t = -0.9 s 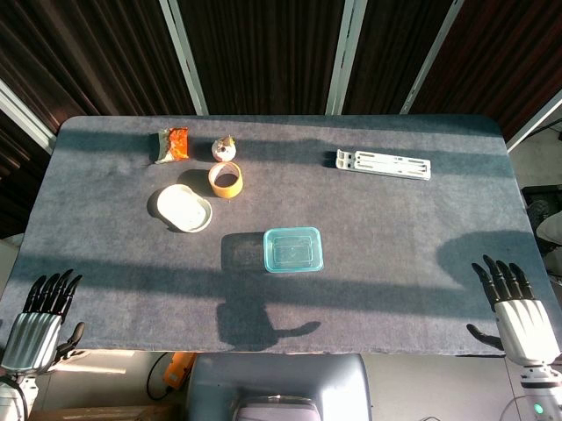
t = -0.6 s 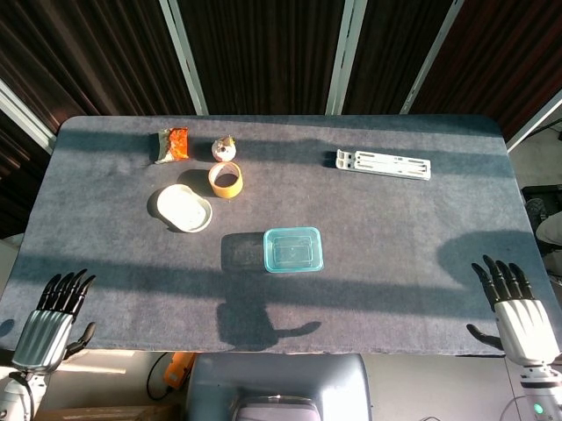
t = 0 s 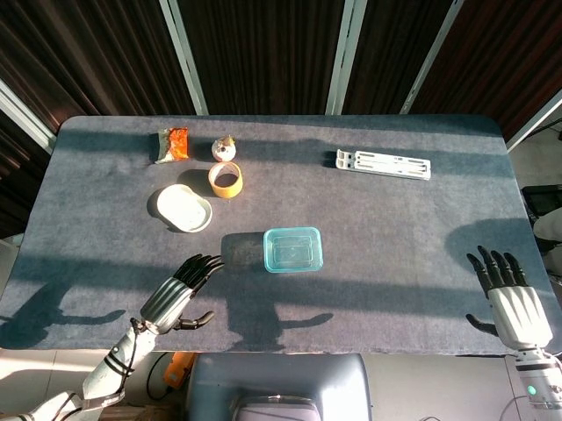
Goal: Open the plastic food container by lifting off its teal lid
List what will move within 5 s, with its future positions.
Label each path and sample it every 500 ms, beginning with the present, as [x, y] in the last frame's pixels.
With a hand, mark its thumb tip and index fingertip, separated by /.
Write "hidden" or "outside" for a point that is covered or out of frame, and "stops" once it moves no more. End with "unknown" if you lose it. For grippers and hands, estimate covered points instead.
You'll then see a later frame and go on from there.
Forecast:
teal lid: [293, 249] [293, 249] [293, 249] [297, 246] [302, 254] [300, 272] [299, 286] stops
clear plastic food container: [293, 252] [293, 252] [293, 252] [297, 249] [302, 256] [300, 274] [299, 288] stops
left robot hand: [212, 312]/[224, 263] [257, 279]/[270, 233] [269, 275]/[281, 230] [278, 272]/[289, 228] [281, 279]/[294, 241] [276, 295]/[293, 258] [273, 308]/[292, 271] [274, 311]/[292, 274] [274, 311]/[291, 275] stops
right robot hand: [466, 316]/[467, 254] [465, 307]/[464, 246] [469, 306]/[470, 244] [472, 306]/[474, 244] [469, 305]/[469, 243] [419, 304]/[404, 249] [365, 312]/[341, 275] [339, 317]/[326, 298] [326, 318]/[319, 307] stops

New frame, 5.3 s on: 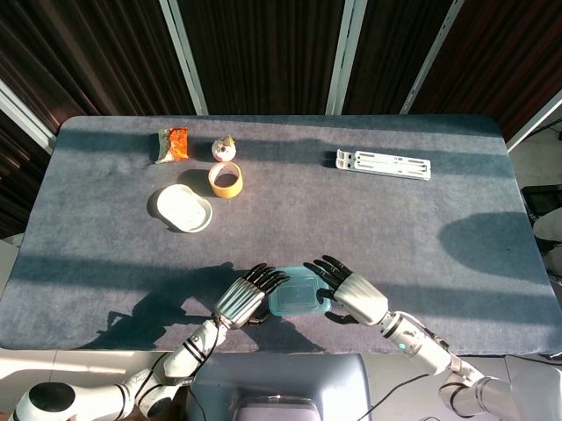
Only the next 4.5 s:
teal lid: [299, 290] [300, 290] [300, 291] [303, 294] [308, 299] [310, 301] [314, 290] [334, 260] [350, 234] [342, 229]
clear plastic food container: [299, 292] [300, 292] [300, 293] [303, 296] [309, 301] [312, 306] [314, 310] stops
left robot hand: [270, 312]/[290, 278] [271, 313]/[290, 280] [271, 314]/[289, 281] [272, 317]/[291, 285] [274, 321]/[296, 290] [274, 323]/[297, 291] [270, 310]/[291, 276] [249, 295]/[265, 259] [230, 290]/[244, 252] [200, 290]/[213, 251]
right robot hand: [326, 313]/[321, 303] [327, 311]/[321, 301] [326, 310]/[321, 300] [326, 309]/[321, 298] [323, 309]/[318, 298] [318, 307]/[313, 300] [320, 290]/[316, 287] [341, 257]/[338, 254] [358, 240]/[355, 235] [373, 247]/[364, 219]

